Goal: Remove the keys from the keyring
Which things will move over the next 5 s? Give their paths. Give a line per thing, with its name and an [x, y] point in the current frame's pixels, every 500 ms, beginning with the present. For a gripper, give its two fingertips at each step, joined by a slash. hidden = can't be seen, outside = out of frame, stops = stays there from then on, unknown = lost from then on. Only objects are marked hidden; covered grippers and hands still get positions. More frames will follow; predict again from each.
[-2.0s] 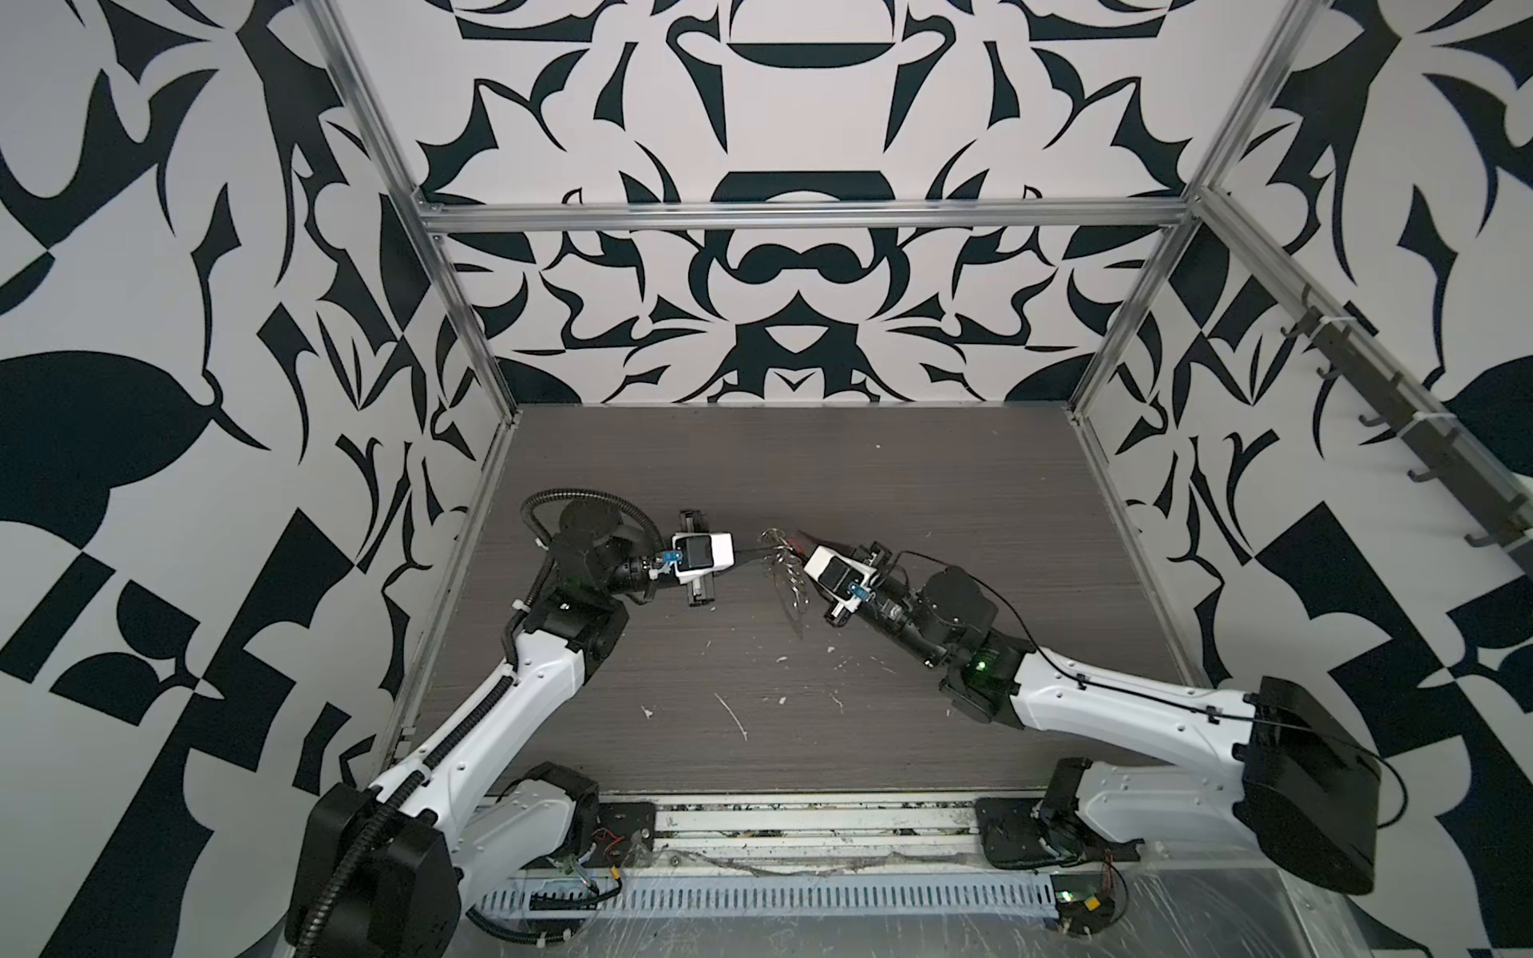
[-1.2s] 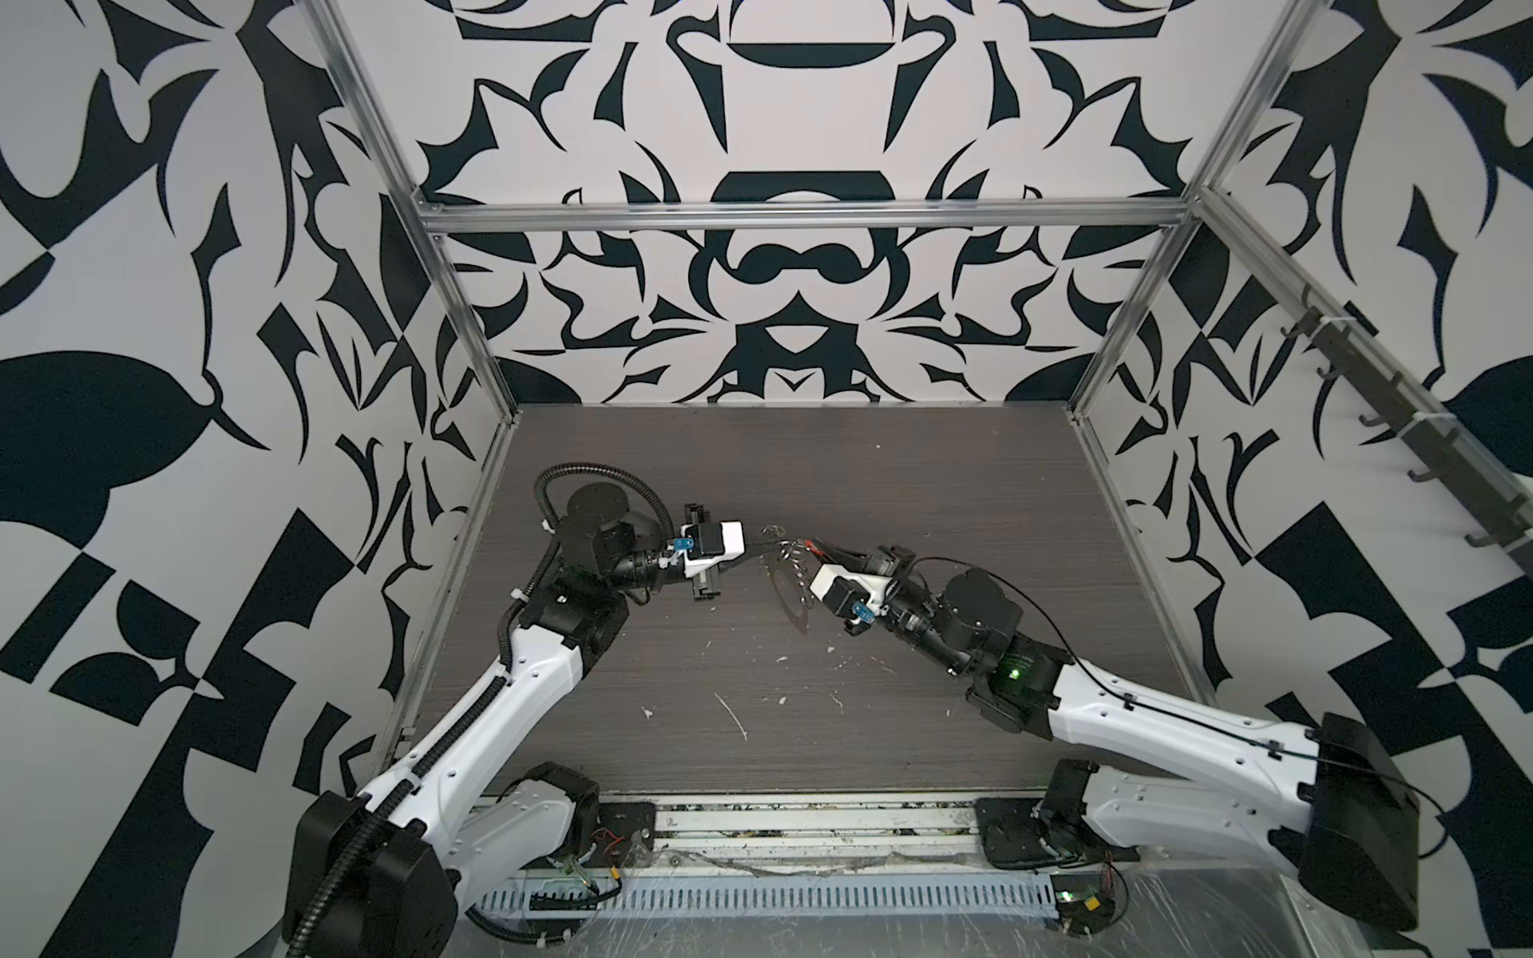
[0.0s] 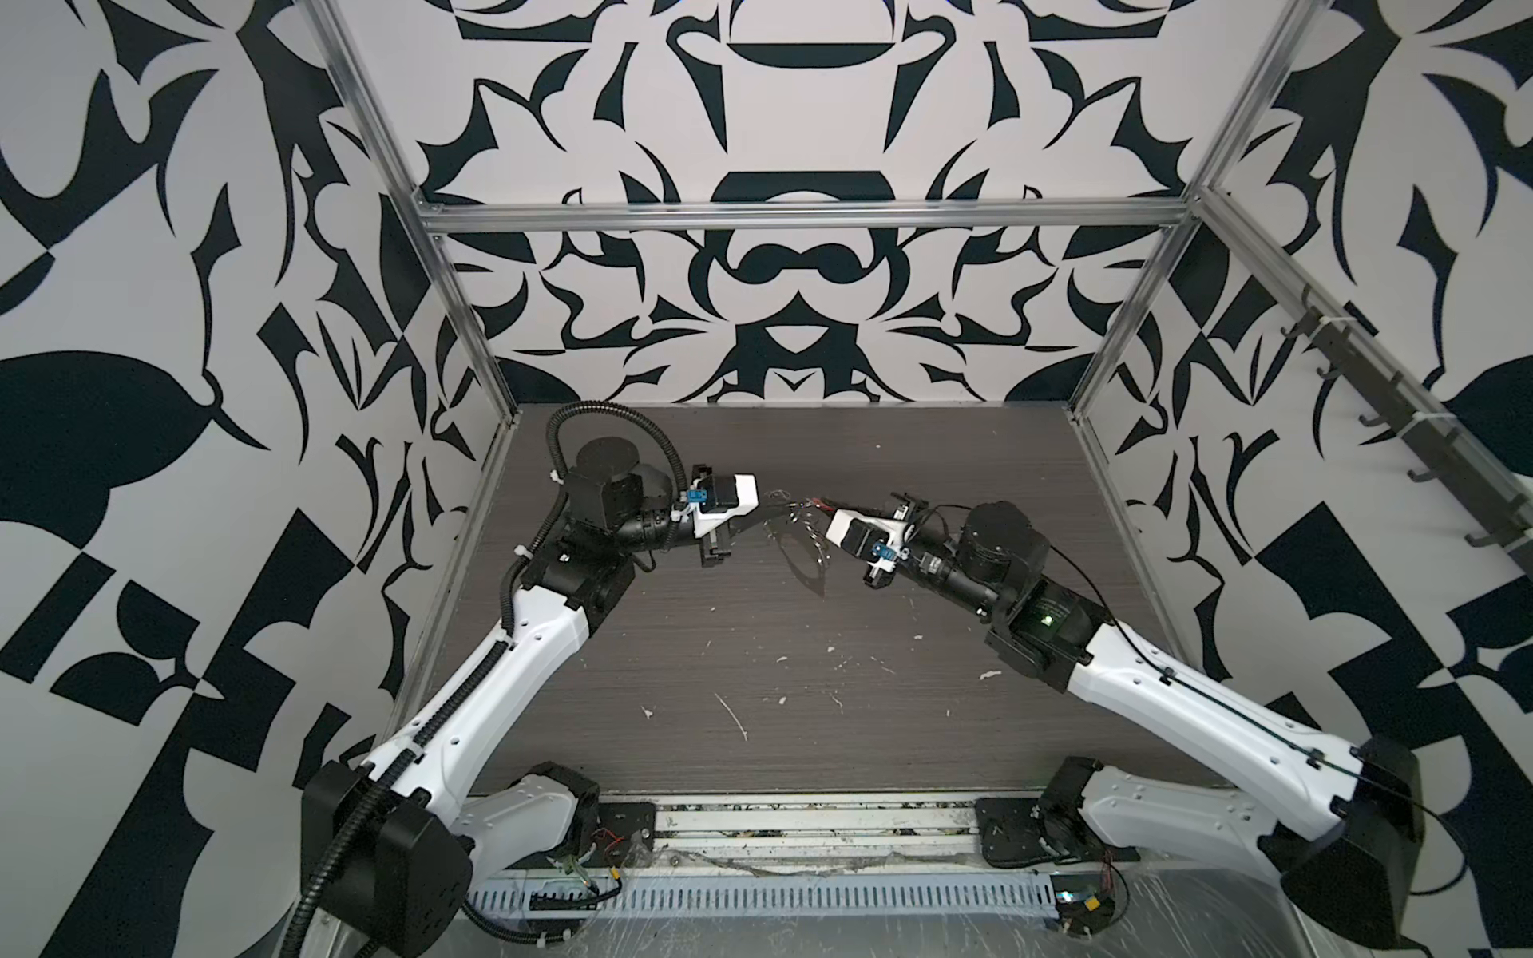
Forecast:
large metal keyring with small rings: [800, 544] [798, 536] [800, 515] [786, 499] [783, 496] [792, 502] [803, 509] [809, 515] stops
red-headed key: [822, 505] [810, 486] [819, 477] [805, 449] [797, 441] [793, 455] [789, 472] [789, 481] [790, 484] hidden hidden
left gripper: [788, 503]/[788, 510] [793, 496]/[793, 503] [805, 477]/[805, 484] [793, 459]/[793, 466] [790, 453]/[790, 460] [790, 465]/[790, 472] [789, 480]/[789, 487] [790, 491]/[790, 499] stops
right gripper: [822, 498]/[819, 508] [824, 477]/[819, 489] [831, 462]/[826, 474] [819, 434]/[814, 446] [811, 427]/[806, 439] [807, 439]/[802, 452] [804, 454]/[799, 470] [804, 461]/[799, 478] [808, 455]/[800, 474] [812, 421]/[798, 452] [818, 420]/[804, 456]

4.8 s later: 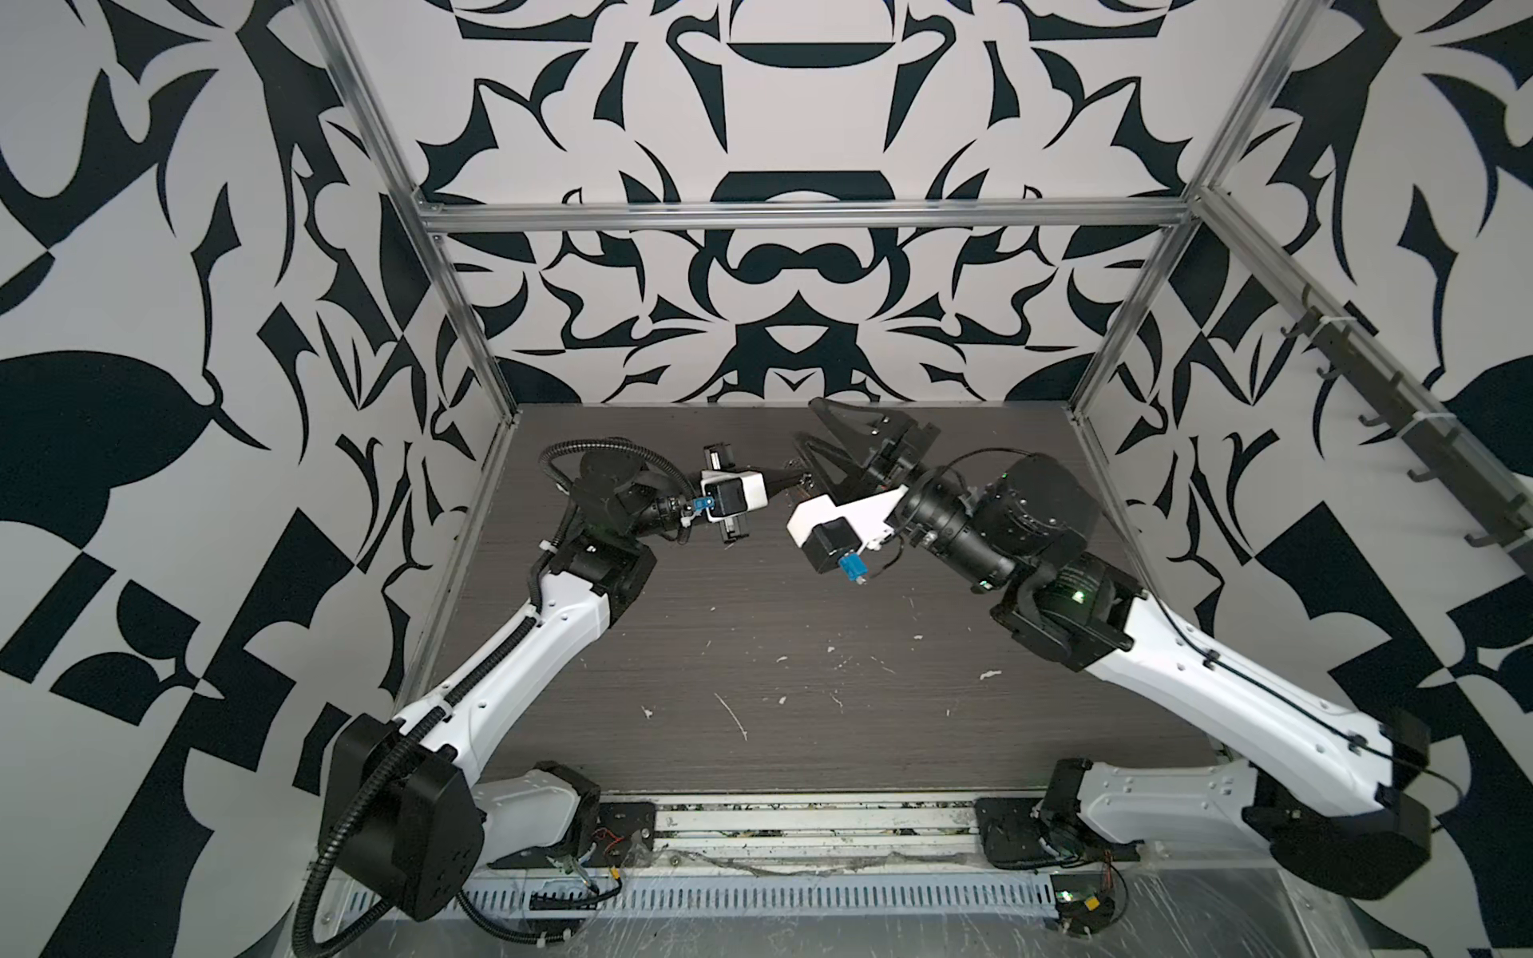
large metal keyring with small rings: [817, 503] [808, 542] [806, 585] [810, 604] [810, 608] [807, 610] [804, 611] [802, 607] [799, 588] [791, 570] [791, 560]
left gripper: [802, 474]/[802, 481] [793, 507]/[793, 515] [790, 548]/[790, 555] [797, 572]/[797, 579] [798, 575]/[798, 582] [798, 576]/[798, 583] [798, 577]/[798, 584] [796, 576]/[796, 584] [782, 559]/[790, 579] [767, 543]/[779, 566] [746, 545]/[764, 569]
right gripper: [814, 400]/[798, 438] [824, 450]/[814, 483] [834, 499]/[828, 529] [824, 546]/[817, 575] [810, 565]/[807, 588] [804, 572]/[802, 588] [801, 578]/[801, 587] [804, 581]/[804, 588] [801, 574]/[801, 581] [795, 569]/[795, 576] [794, 563]/[794, 570]

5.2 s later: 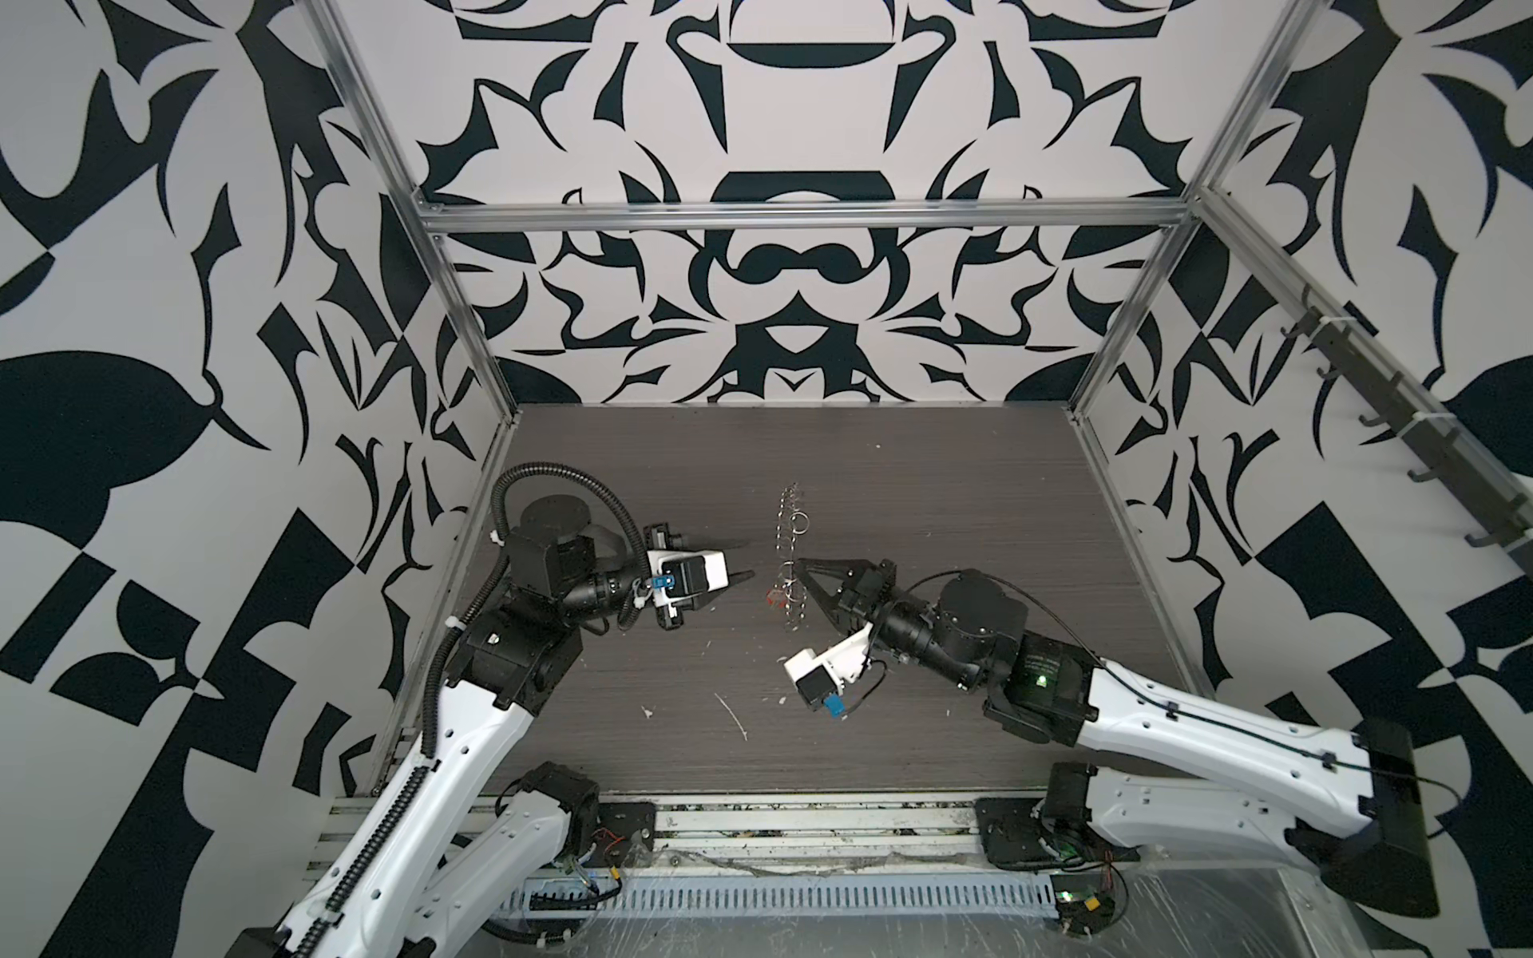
large metal keyring with small rings: [793, 558] [788, 548] [788, 533] [790, 522] [794, 517] [798, 515] [798, 517] stops
red-headed key: [776, 599] [776, 587] [776, 573] [775, 564] [774, 560] [771, 553] [776, 534] stops
left gripper: [735, 551]/[757, 575] [759, 551]/[764, 580] [769, 537]/[773, 561] [773, 528]/[778, 549] stops
right gripper: [795, 560]/[795, 568] [788, 551]/[788, 558] [790, 534]/[788, 541] [792, 523]/[790, 530] [796, 519]/[794, 526] [798, 517]/[795, 525] [795, 517]/[793, 525] [790, 527]/[788, 534] stops

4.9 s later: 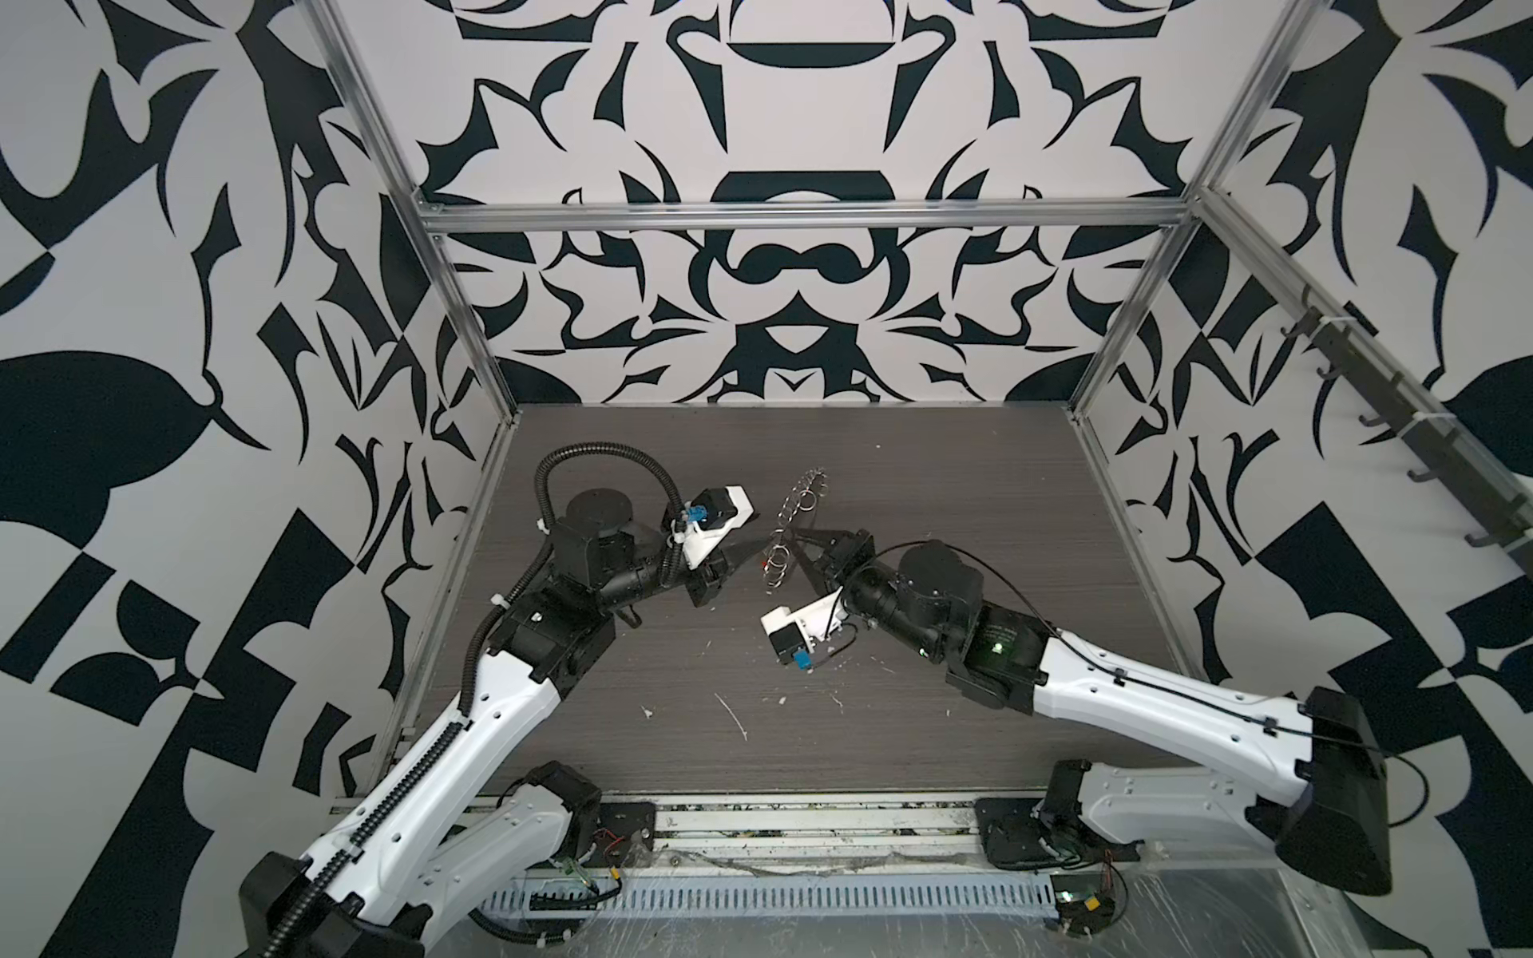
large metal keyring with small rings: [795, 529] [797, 525] [798, 525] [798, 525] [798, 525] [795, 525] [790, 544] [759, 584] stops
red-headed key: [776, 539] [776, 535] [774, 534] [774, 536] [774, 536] [769, 541] [774, 548] [762, 563] stops
right gripper: [788, 529]/[786, 536] [788, 525]/[786, 532] [788, 525]/[786, 532] [788, 525]/[786, 532] [788, 522]/[786, 529] [790, 520]/[788, 527] [802, 522]/[800, 529] [843, 515]/[833, 534] [824, 515]/[814, 534] [790, 532]/[783, 548] [781, 544]/[776, 560]

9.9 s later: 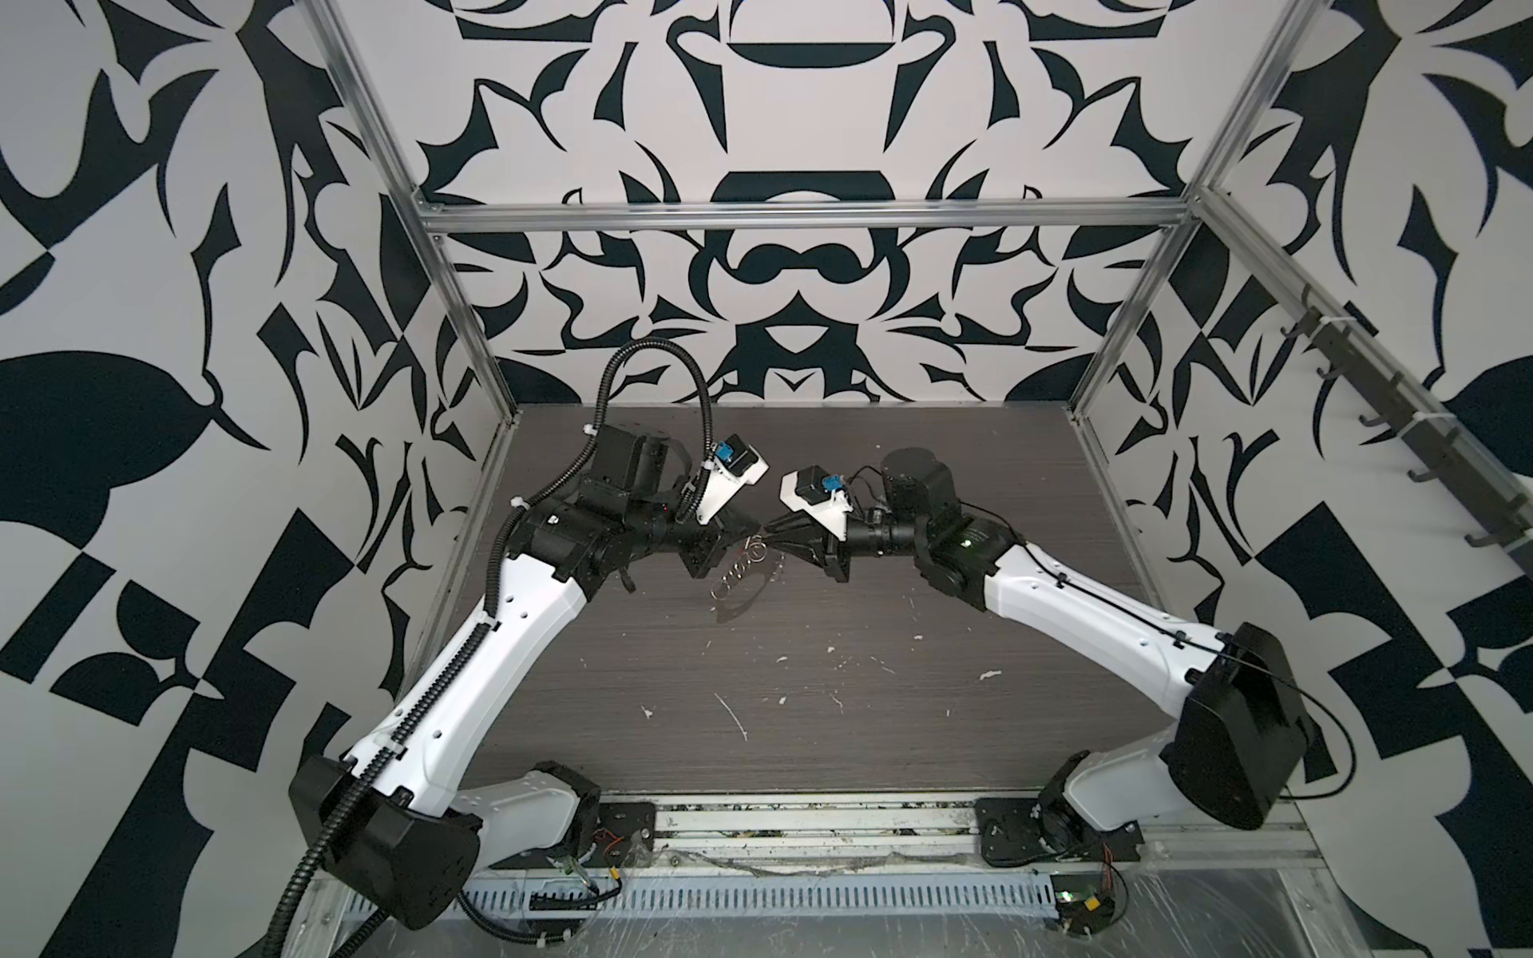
large metal keyring with small rings: [745, 575] [744, 573] [743, 570] [747, 558] [750, 544] [759, 513] [807, 525] [846, 555] [886, 585] [905, 596] [919, 601]
red-headed key: [740, 553] [739, 553] [739, 551] [744, 540] [750, 529] [757, 529] [738, 522] [718, 568] [699, 614] stops
left gripper: [759, 522]/[759, 529] [759, 522]/[759, 529] [759, 521]/[759, 528] [759, 516]/[759, 524] [757, 508]/[757, 515] [740, 496]/[740, 503] [738, 505]/[738, 513] [717, 553]/[716, 560] [696, 601]/[694, 608] [698, 602]/[689, 607] [706, 591]/[688, 592]
right gripper: [764, 527]/[762, 541] [760, 532]/[759, 543] [759, 535]/[759, 542] [767, 528]/[767, 535] [776, 517]/[776, 525] [783, 491]/[783, 498] [838, 505]/[836, 513] [879, 539]/[876, 546] [919, 573]/[917, 580] [937, 584]/[934, 592] [950, 589]/[946, 599]

